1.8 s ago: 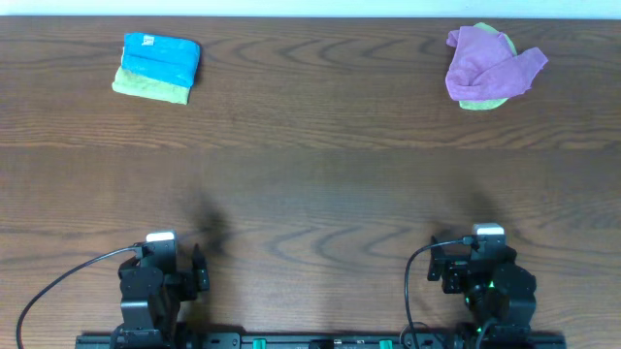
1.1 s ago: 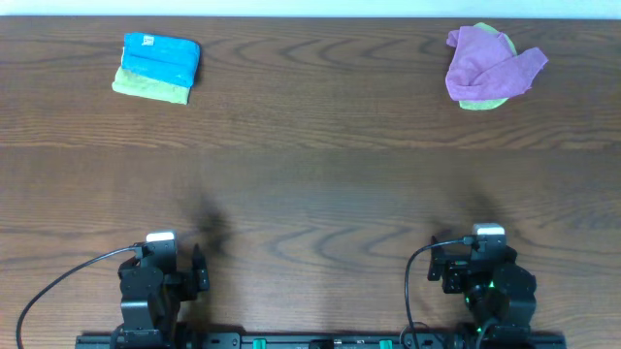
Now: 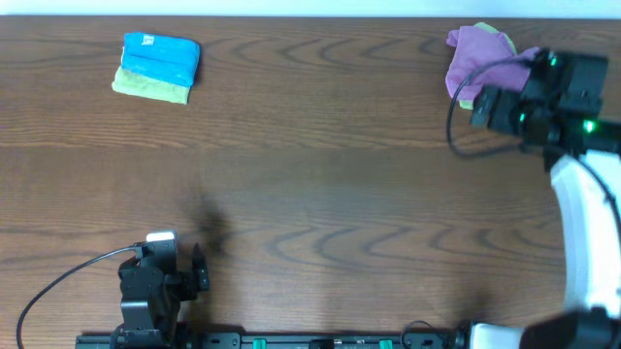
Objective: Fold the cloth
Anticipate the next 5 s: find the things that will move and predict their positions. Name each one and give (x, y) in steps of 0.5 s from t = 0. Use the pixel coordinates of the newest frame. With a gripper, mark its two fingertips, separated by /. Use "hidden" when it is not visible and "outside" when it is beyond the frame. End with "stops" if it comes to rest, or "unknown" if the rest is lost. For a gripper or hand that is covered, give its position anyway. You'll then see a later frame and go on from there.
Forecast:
purple cloth: (490, 66) (490, 66) (490, 66) (487, 65) (483, 64) (478, 63) (490, 53) (471, 60) (464, 114) (393, 164) (323, 204)
robot's right gripper: (477, 97)/(528, 110) (497, 64)/(546, 79) (497, 53)/(542, 69) (486, 48)/(525, 65) (474, 66)/(503, 79) (486, 77)/(487, 77) (508, 47)/(508, 47) (487, 46)/(487, 46) (486, 90)/(486, 90) (444, 190)/(444, 190) (333, 187)/(333, 187)

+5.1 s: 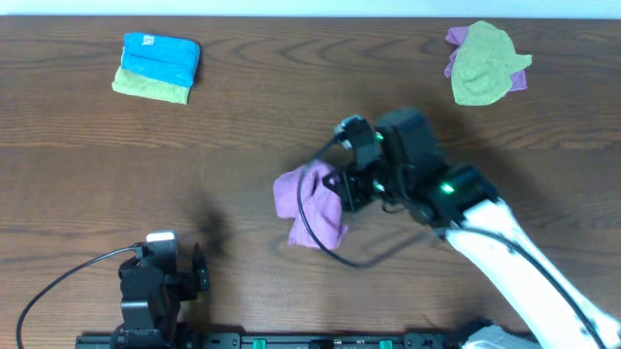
purple cloth: (310, 203) (316, 171) (340, 139) (340, 139) (340, 139) (340, 139) (340, 139) (340, 139) (359, 149) (376, 167) (384, 184)
robot's right gripper: (324, 179)/(324, 179) (335, 131)/(335, 131) (333, 109)/(371, 108) (338, 154)/(375, 168) (332, 159)/(353, 182) (349, 147)/(366, 168) (366, 140)/(380, 159) (364, 143)/(373, 155) (383, 148)/(383, 148) (420, 192)/(423, 194) (420, 179)/(442, 194)

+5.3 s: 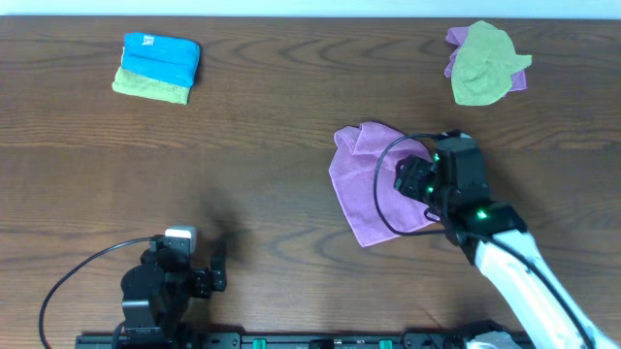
purple cloth: (385, 184) (386, 185) (387, 186) (387, 186) (387, 186) (387, 183) (392, 167) (399, 152) stops
robot's left gripper: (178, 238)/(224, 244) (201, 228)/(242, 237) (211, 177)/(248, 178) (241, 176)/(271, 173) stops
robot's right gripper: (397, 164)/(421, 174) (354, 149)/(379, 154) (344, 147)/(368, 150) (347, 127)/(372, 129) (360, 126)/(381, 127) (370, 125)/(370, 125) (396, 79)/(396, 79) (412, 78)/(438, 79) (348, 105)/(374, 102) (343, 120)/(363, 119) (351, 120)/(351, 120)

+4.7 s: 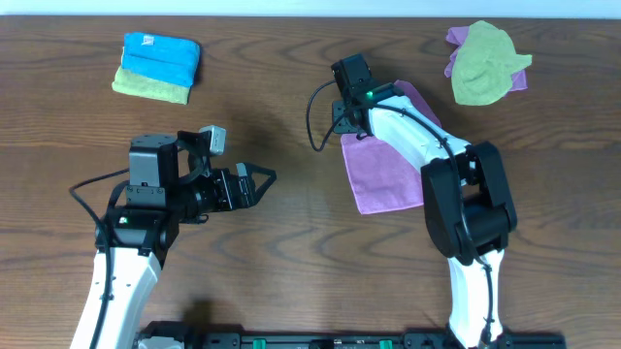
purple cloth: (398, 151) (398, 151) (399, 150) (398, 150) (389, 148) (351, 137) (327, 116) (326, 105) (275, 122) (264, 138) (264, 137)
robot's left gripper: (242, 178)/(273, 175) (242, 180)/(273, 177) (242, 180)/(273, 177) (242, 180)/(273, 177) (242, 180)/(273, 177) (241, 180)/(273, 177) (240, 180)/(272, 178) (236, 179)/(269, 176) (235, 179)/(269, 176) (230, 181)/(265, 178) (207, 189)/(247, 184)
robot's right gripper: (344, 119)/(361, 119) (348, 121)/(350, 121) (344, 109)/(369, 108) (347, 113)/(372, 112) (351, 117)/(351, 117) (294, 114)/(294, 114) (316, 71)/(316, 71) (304, 52)/(304, 52) (245, 90)/(245, 90) (248, 103)/(275, 91) (301, 104)/(347, 107)

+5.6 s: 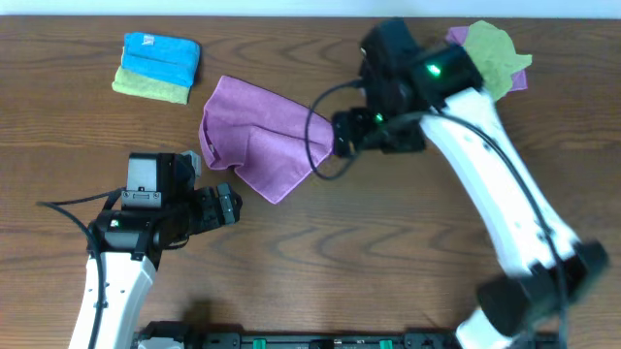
robot's left gripper: (198, 211)/(239, 200) (200, 217)/(237, 193) (199, 203)/(234, 177) (188, 180)/(222, 155) (187, 172)/(217, 144) (200, 157)/(215, 141) (217, 151)/(218, 150) (223, 158)/(224, 158) (226, 160)/(226, 159) (228, 161)/(229, 161) (231, 162)/(231, 162)
robot's right gripper: (337, 151)/(388, 148) (328, 170)/(363, 179) (285, 179)/(314, 196) (281, 182)/(309, 202) (281, 182)/(308, 203) (281, 181)/(308, 203) (280, 184)/(308, 206) (279, 181)/(309, 200) (272, 173)/(298, 194) (269, 175)/(286, 189) (284, 184)/(284, 184)

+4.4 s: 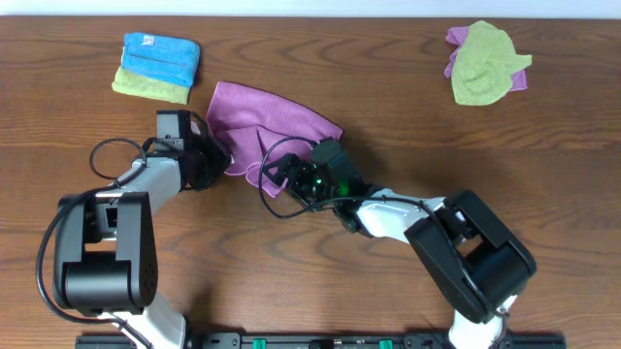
purple cloth: (269, 137) (270, 137) (278, 140) (301, 151) (301, 136) (308, 92) (309, 55) (309, 69) (291, 97) (288, 125) (289, 153)
robot's left gripper: (228, 161)/(228, 161) (230, 162)/(231, 162) (232, 172)/(233, 172) (235, 183)/(236, 182) (232, 133)/(232, 133) (236, 61)/(237, 61) (235, 30)/(236, 29) (238, 77)/(239, 77) (229, 108)/(230, 108) (222, 141)/(223, 141) (224, 190)/(225, 190)
robot's right gripper: (266, 172)/(286, 190) (279, 181)/(285, 186) (316, 178)/(316, 178) (359, 182)/(359, 182) (367, 127)/(367, 127) (367, 57)/(367, 57) (373, 30)/(373, 30) (371, 63)/(371, 63) (355, 97)/(355, 97) (340, 131)/(340, 131) (350, 171)/(350, 171)

